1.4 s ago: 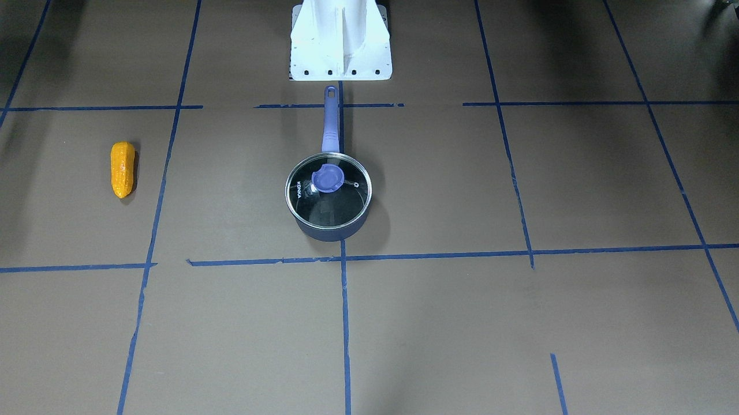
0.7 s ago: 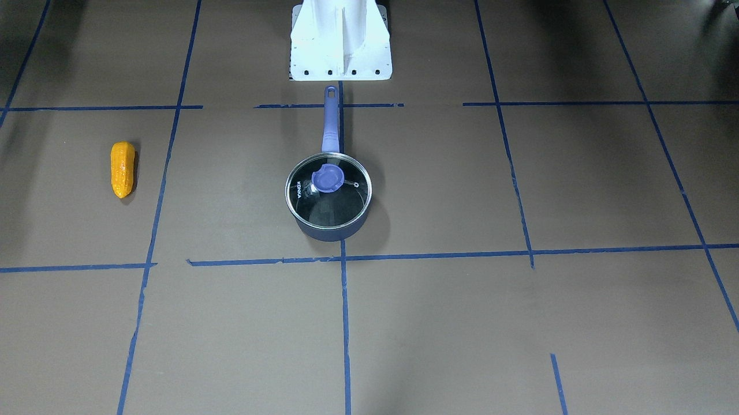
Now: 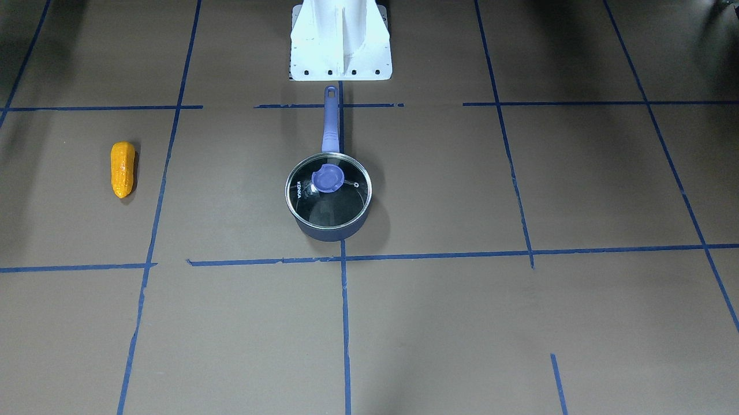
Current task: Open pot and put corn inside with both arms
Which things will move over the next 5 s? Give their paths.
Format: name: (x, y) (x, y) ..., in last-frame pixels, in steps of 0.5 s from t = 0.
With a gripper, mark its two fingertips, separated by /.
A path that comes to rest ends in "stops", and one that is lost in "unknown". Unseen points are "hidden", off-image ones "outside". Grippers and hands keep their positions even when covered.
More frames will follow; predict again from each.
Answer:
robot's left gripper: outside (730, 135)/(686, 135) (615, 127)/(572, 128) (522, 123)/(475, 126) (439, 141)/(390, 146) (377, 157)/(328, 163) (360, 165)/(313, 171) (350, 169)/(304, 176) (347, 171)/(303, 178) (348, 173)/(304, 181) (349, 177)/(305, 185)

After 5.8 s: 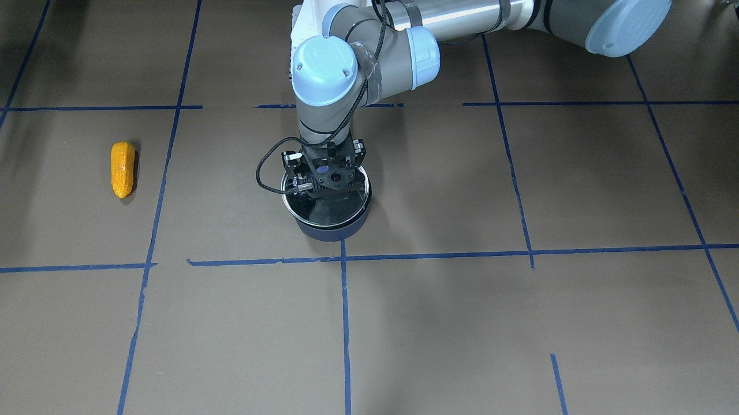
glass lid with blue knob: (326, 190) (364, 186) (401, 181) (439, 177) (450, 183) (457, 195) (459, 199) stops
robot's left gripper: (338, 177)/(307, 183) (346, 172)/(314, 177) (412, 169)/(381, 174) (456, 162)/(426, 166) (464, 170)/(435, 175) (470, 185)/(443, 190) (472, 189)/(446, 194) (474, 191)/(447, 195) (478, 189)/(444, 194) (482, 187)/(443, 193) (483, 183)/(444, 188)
robot's right gripper: outside outside outside (11, 187)/outside (66, 189)/(21, 188) (82, 189)/(38, 188) (83, 188)/(40, 188) (84, 188)/(41, 187) (87, 187)/(44, 186) (106, 182)/(64, 181) (128, 172)/(88, 173)

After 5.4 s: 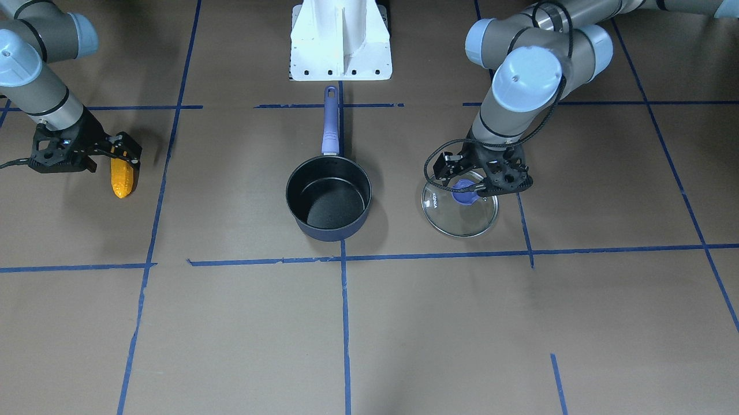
yellow corn cob: (122, 169) (122, 169) (123, 168) (123, 167) (130, 162) (167, 165) (224, 173) (281, 181) (312, 187) (322, 196) (326, 199)
robot's left gripper: (485, 178)/(444, 184) (490, 161)/(448, 167) (492, 137)/(448, 142) (523, 126)/(476, 129) (593, 136)/(543, 134) (659, 157)/(608, 152) (721, 173)/(670, 164) outside/(706, 160) outside/(721, 155) outside/(735, 164) outside
robot's right gripper: (137, 169)/(97, 171) (140, 169)/(99, 171) (134, 174)/(110, 174) (134, 171)/(117, 172) (140, 163)/(123, 164) (180, 163)/(162, 164) (266, 169)/(248, 169) (316, 182)/(298, 181) (324, 184)/(306, 182) (337, 181)/(301, 178) (332, 181)/(288, 177)

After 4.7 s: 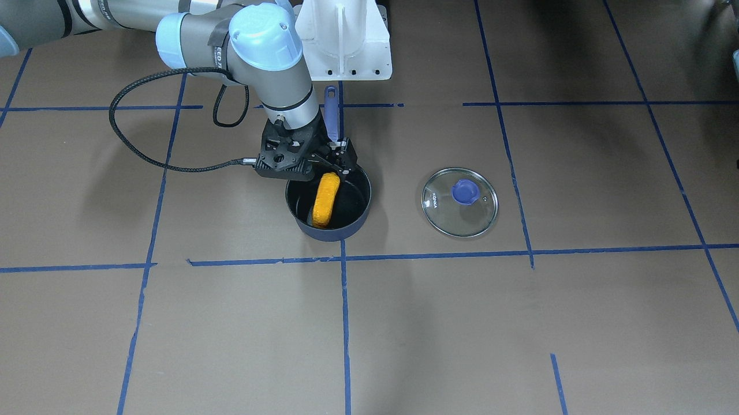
robot's right gripper: (342, 179)/(299, 175) (308, 183)/(263, 180) (231, 199)/(182, 200) (122, 221)/(68, 226) (2, 239)/outside outside outside outside outside stops

